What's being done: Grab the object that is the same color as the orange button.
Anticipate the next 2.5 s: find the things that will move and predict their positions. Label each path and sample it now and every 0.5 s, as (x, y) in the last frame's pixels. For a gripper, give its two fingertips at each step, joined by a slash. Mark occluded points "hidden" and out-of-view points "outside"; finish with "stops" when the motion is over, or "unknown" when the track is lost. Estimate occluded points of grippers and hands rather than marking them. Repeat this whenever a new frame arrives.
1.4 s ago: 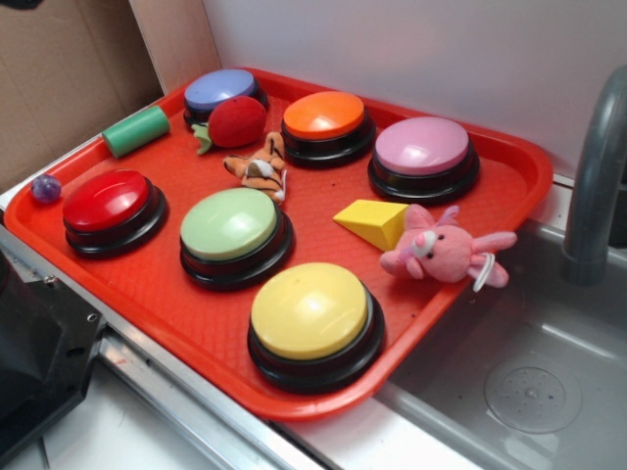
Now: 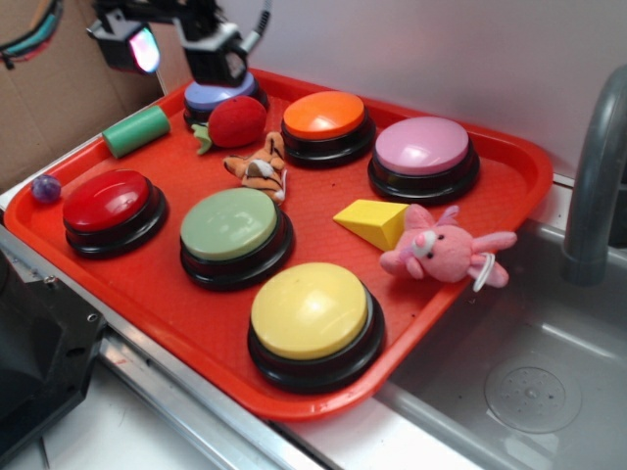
orange striped plush tiger: (260, 168) (260, 168) (260, 168) (256, 168) (241, 165) (211, 106)
robot's right gripper: (150, 74)/(219, 82) (205, 131)/(278, 131) (222, 174)/(292, 173) (228, 196)/(283, 192) (223, 187)/(266, 184) (180, 96)/(222, 102)

